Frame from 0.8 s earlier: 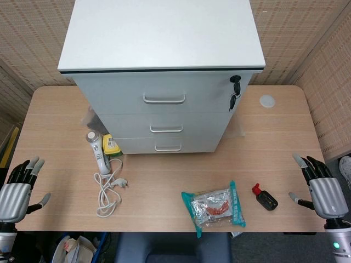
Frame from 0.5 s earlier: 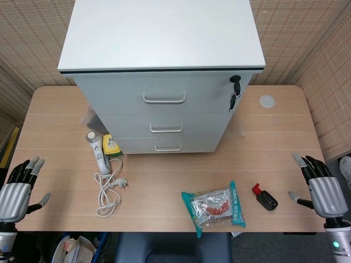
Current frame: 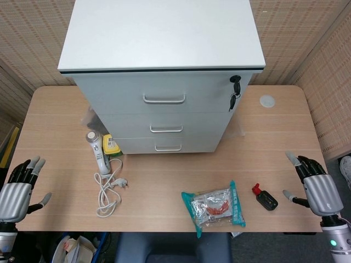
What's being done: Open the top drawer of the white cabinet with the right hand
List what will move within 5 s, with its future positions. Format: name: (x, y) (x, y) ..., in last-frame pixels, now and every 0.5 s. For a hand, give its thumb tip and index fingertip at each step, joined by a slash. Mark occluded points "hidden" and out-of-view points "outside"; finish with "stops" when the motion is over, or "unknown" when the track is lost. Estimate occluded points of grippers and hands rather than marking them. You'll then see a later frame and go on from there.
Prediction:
left robot hand: (50, 194)/(44, 160) (52, 194)/(46, 160) (54, 192)/(48, 159) (54, 192)/(48, 159) (54, 193)/(48, 159) (55, 193)/(50, 159) stops
right robot hand: (284, 191)/(286, 153) (261, 185)/(253, 152) (245, 171)/(235, 145) (215, 158)/(201, 137) (195, 144)/(187, 132) (189, 131)/(182, 119) (182, 119)/(177, 106) (178, 109)/(175, 98) (174, 106)/(171, 96) (172, 105)/(169, 96) (174, 111)/(171, 102)

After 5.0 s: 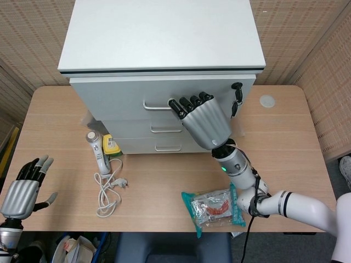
white drawer with handle and keys: (163, 96) (162, 102) (162, 105) (161, 110) (161, 115) stops
right robot hand: (174, 111)/(171, 102) (176, 122)/(172, 115) (175, 128)/(171, 120) (173, 140)/(168, 133) (172, 150)/(167, 144) (172, 151)/(161, 139) (174, 154)/(150, 139) (185, 162)/(162, 151) (201, 172)/(199, 166) (239, 170)/(240, 167) (281, 171)/(278, 160)

